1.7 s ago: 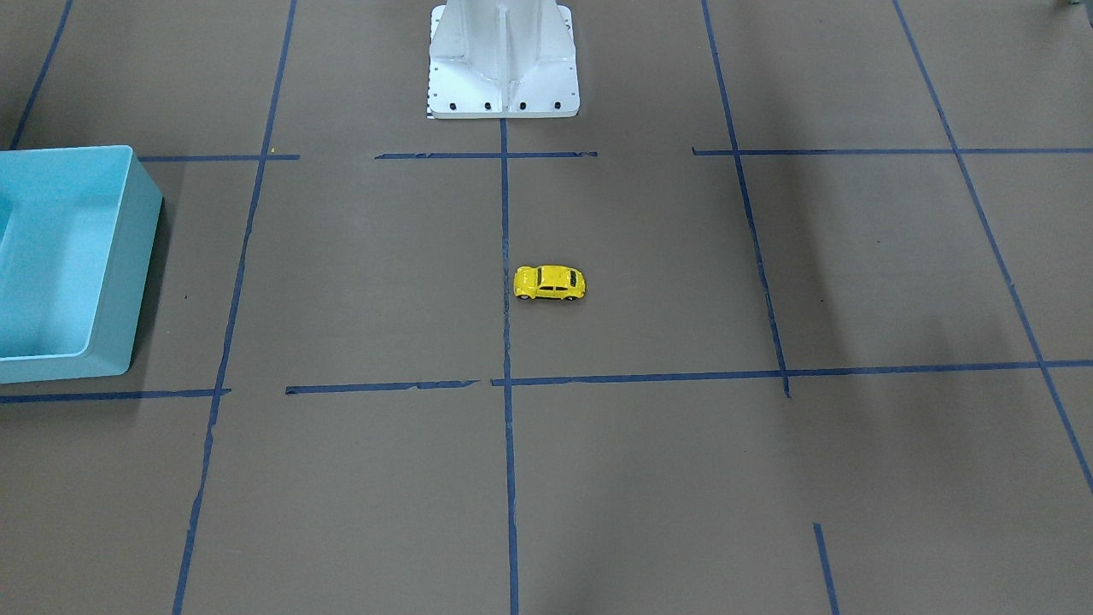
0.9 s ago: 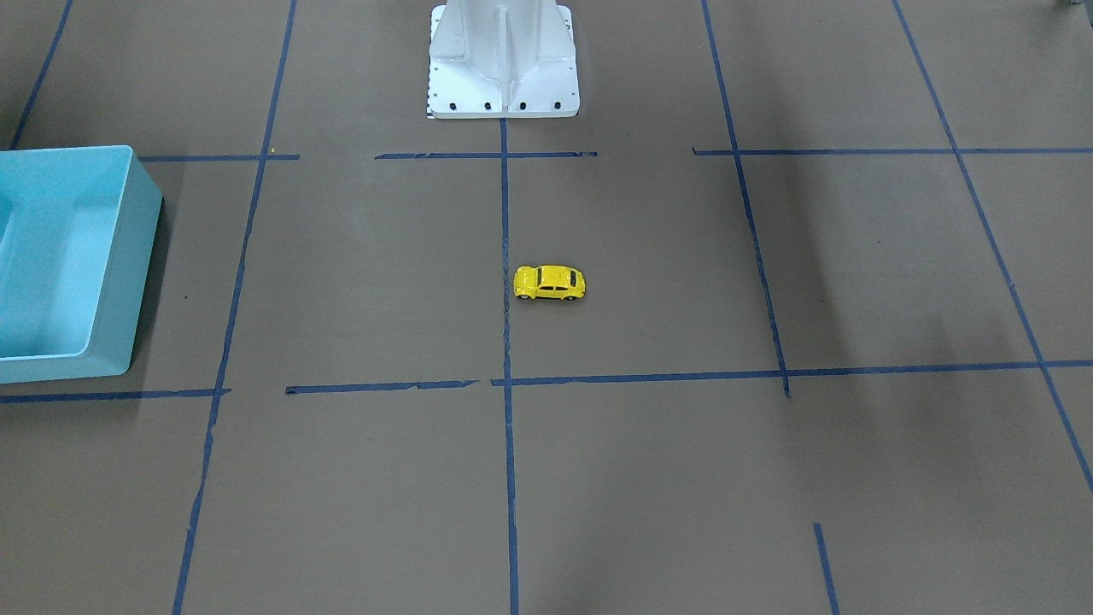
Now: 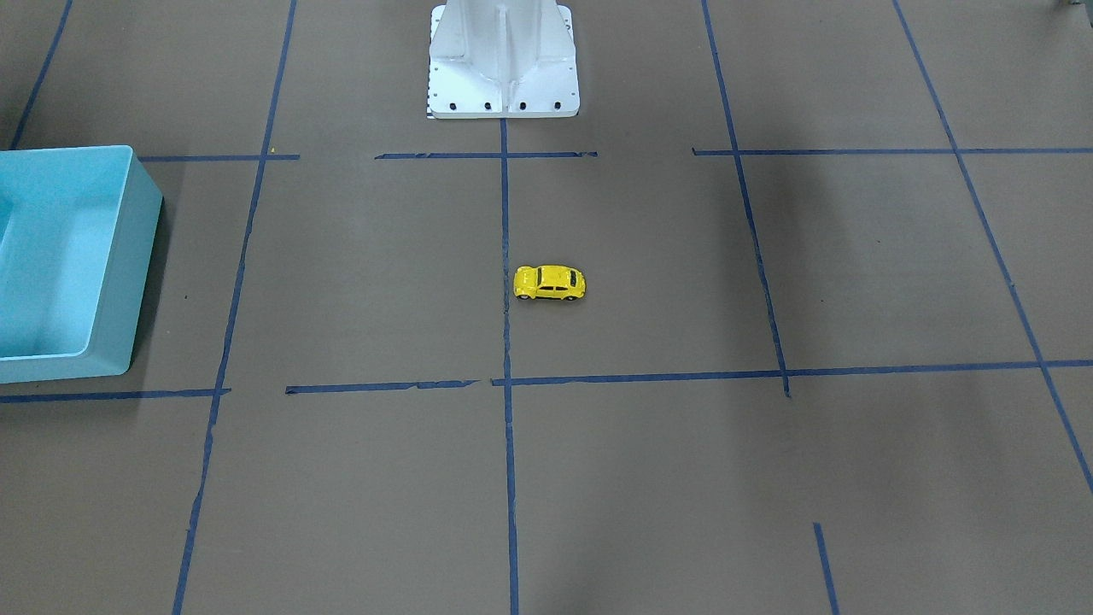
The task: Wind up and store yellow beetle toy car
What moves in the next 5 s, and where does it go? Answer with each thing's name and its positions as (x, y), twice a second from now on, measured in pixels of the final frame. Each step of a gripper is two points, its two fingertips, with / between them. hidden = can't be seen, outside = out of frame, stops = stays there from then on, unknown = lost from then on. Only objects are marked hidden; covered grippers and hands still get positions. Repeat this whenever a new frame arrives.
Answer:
robot's left gripper: outside (1014, 276)/(936, 249) (787, 296)/(742, 237) (617, 268)/(609, 214) (579, 279)/(580, 229) (565, 305)/(564, 255) (560, 316)/(559, 266) (551, 317)/(551, 267) (545, 303)/(546, 269) (546, 299)/(546, 274) (534, 299)/(536, 274)

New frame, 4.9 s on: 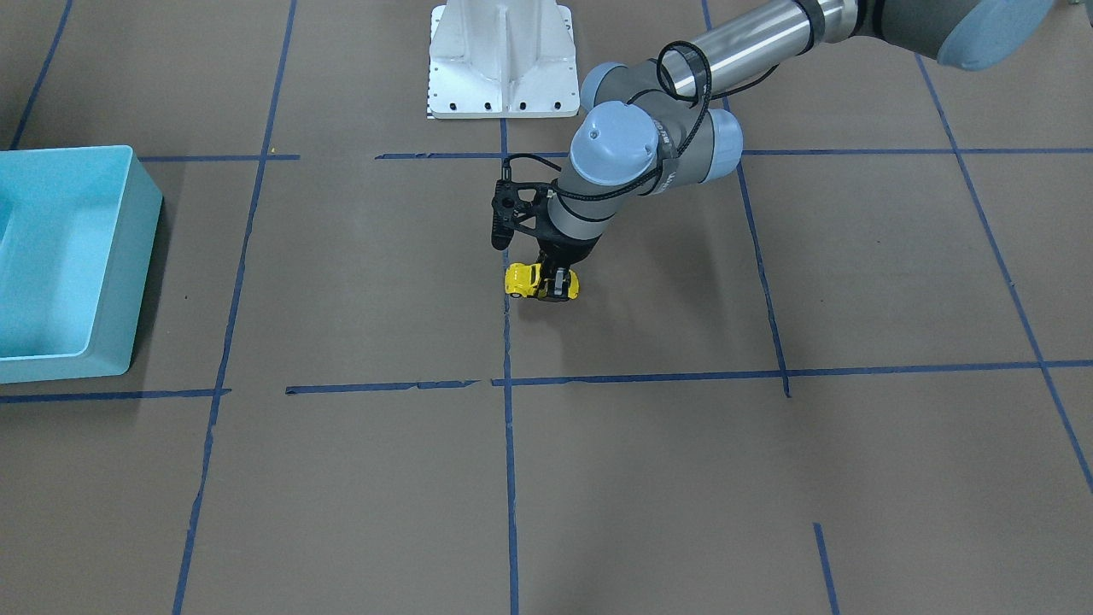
yellow beetle toy car: (541, 282) (543, 283) (545, 285) (556, 285) (578, 284) (600, 282) (628, 281) (659, 280) (676, 279) (656, 281) (543, 292)
robot's left gripper: (538, 299)/(540, 273) (531, 299)/(532, 274) (537, 301)/(539, 277) (545, 302)/(546, 278) (570, 302)/(571, 278) (600, 300)/(601, 276) (609, 299)/(609, 274) (625, 298)/(625, 274) (702, 296)/(701, 271) (792, 295)/(786, 254) (807, 295)/(799, 249)

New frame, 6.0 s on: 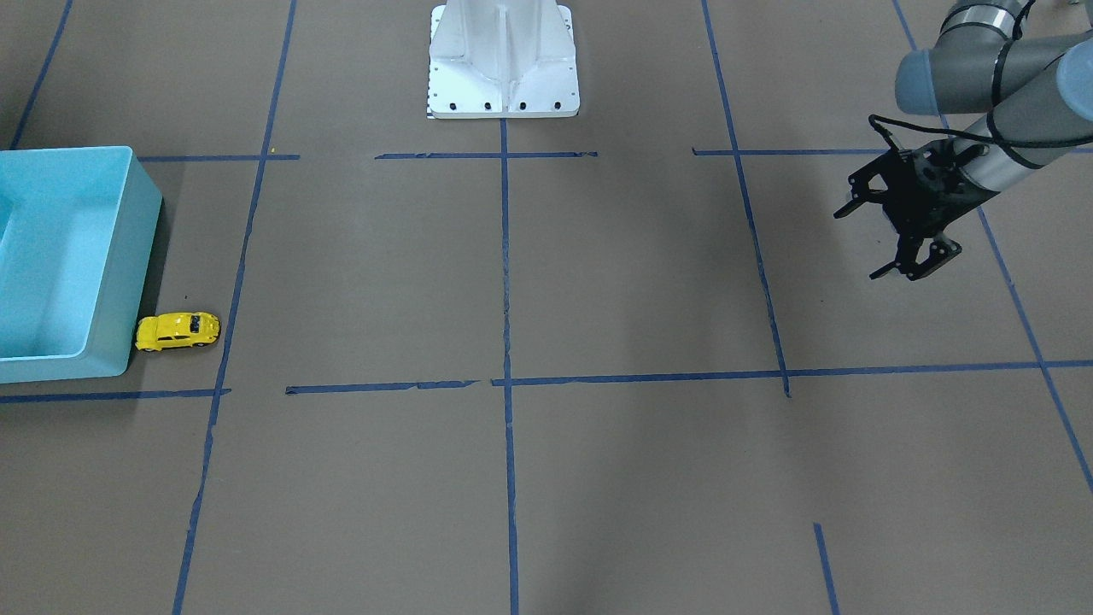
robot's left gripper: (866, 280)/(836, 224) (977, 260)/(919, 213) outside/(1055, 216) outside outside stops
robot's right gripper: outside outside outside (37, 222)/outside (67, 185)/outside (79, 181)/(23, 240) (125, 211)/(92, 269) (170, 265)/(148, 322) (188, 282)/(169, 339) (181, 290)/(164, 346) (185, 313)/(171, 365)

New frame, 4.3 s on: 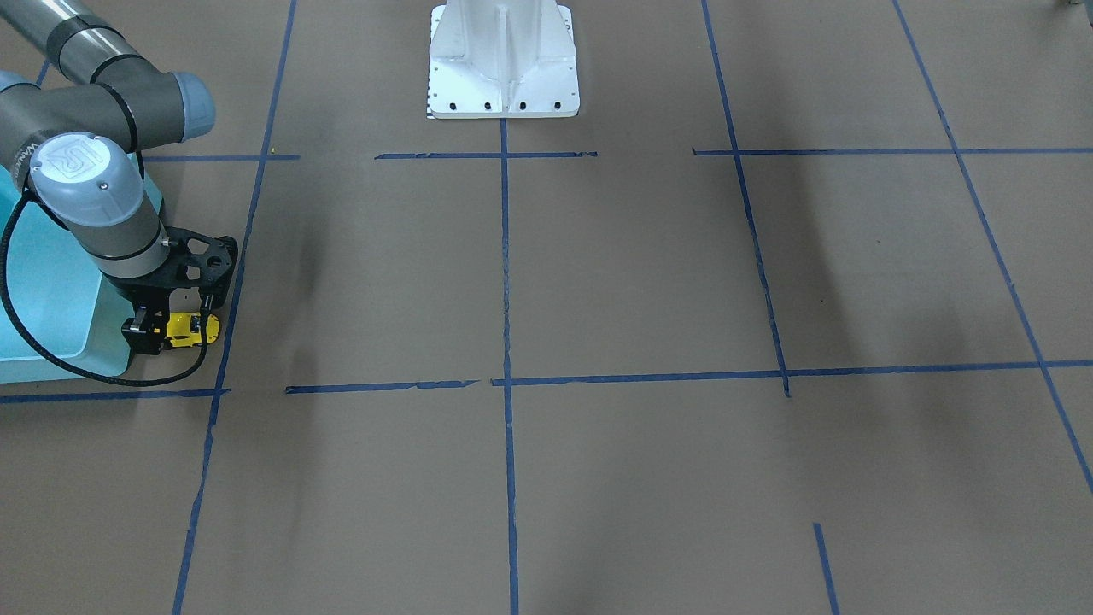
yellow beetle toy car: (178, 330) (178, 330) (166, 313) (146, 285) (124, 265) (96, 264) (68, 263) (71, 243) (87, 215) stops
robot's right gripper: (184, 287)/(165, 343) (182, 304)/(167, 358) (185, 324)/(175, 362) (167, 306)/(157, 335) (92, 236)/(80, 267) (5, 215)/outside (23, 206)/(3, 251) outside outside outside outside

